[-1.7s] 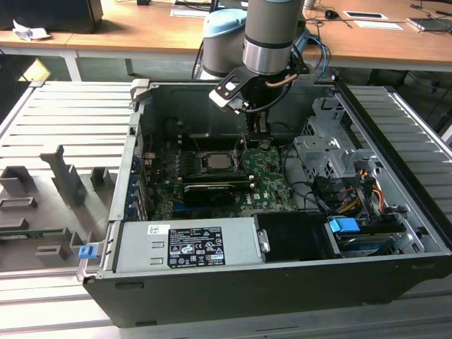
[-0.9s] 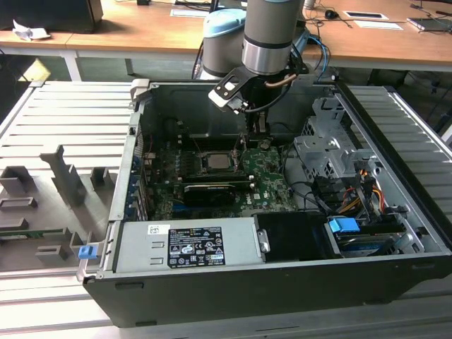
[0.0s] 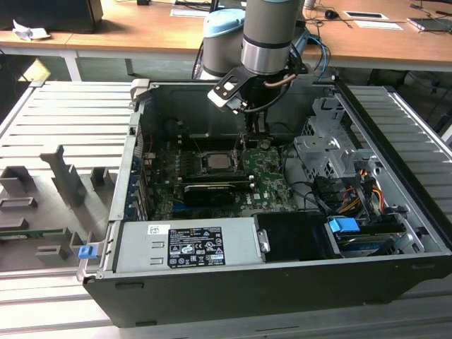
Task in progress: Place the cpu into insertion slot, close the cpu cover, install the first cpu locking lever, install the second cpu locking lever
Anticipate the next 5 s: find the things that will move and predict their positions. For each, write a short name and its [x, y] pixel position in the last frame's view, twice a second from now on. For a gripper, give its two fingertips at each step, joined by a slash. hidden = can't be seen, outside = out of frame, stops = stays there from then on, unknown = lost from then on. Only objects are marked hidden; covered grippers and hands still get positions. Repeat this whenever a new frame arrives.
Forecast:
metal cpu socket cover: [237, 151] [237, 151] [236, 151] [236, 151] [236, 150] [235, 150] [235, 150] [235, 150] [235, 150] [234, 150] [222, 159]

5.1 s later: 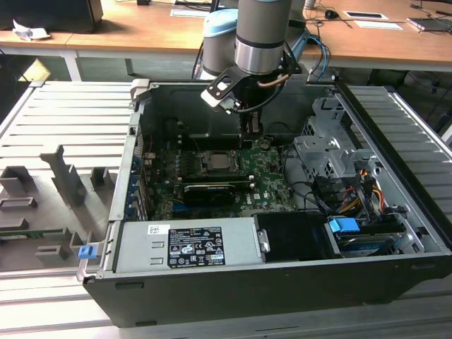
gripper: [245, 149]/[245, 149] [244, 149]/[244, 149] [243, 149]/[243, 149] [242, 149]/[242, 149] [238, 150]/[238, 149] [231, 151]/[231, 151] [224, 154]/[224, 153] [221, 154]/[221, 154] stops

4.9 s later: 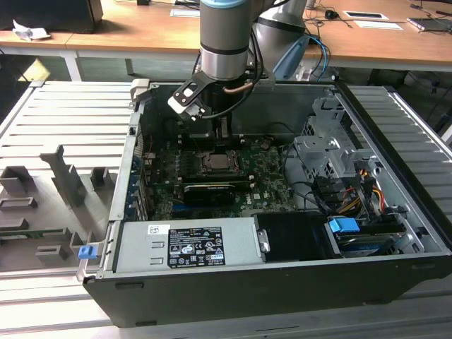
gripper: [219, 153]/[219, 153] [219, 153]/[219, 153] [220, 152]/[220, 152] [220, 151]/[220, 151] [220, 151]/[220, 150] [220, 149]/[220, 148] [220, 144]/[220, 144] [220, 141]/[220, 141] stops

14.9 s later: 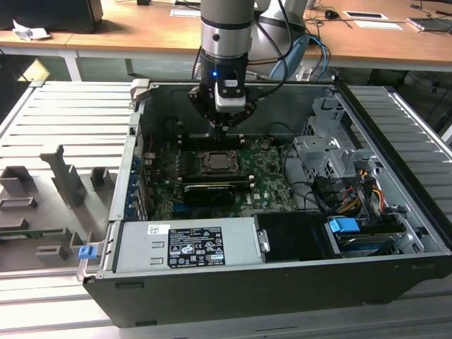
gripper: [220, 140]/[219, 140] [219, 140]/[219, 140] [219, 140]/[219, 140] [218, 140]/[218, 140] [215, 141]/[215, 140] [215, 141]/[215, 141] [215, 141]/[214, 141] [212, 141]/[212, 141] [211, 141]/[211, 141] [209, 141]/[209, 141] [206, 141]/[206, 141]

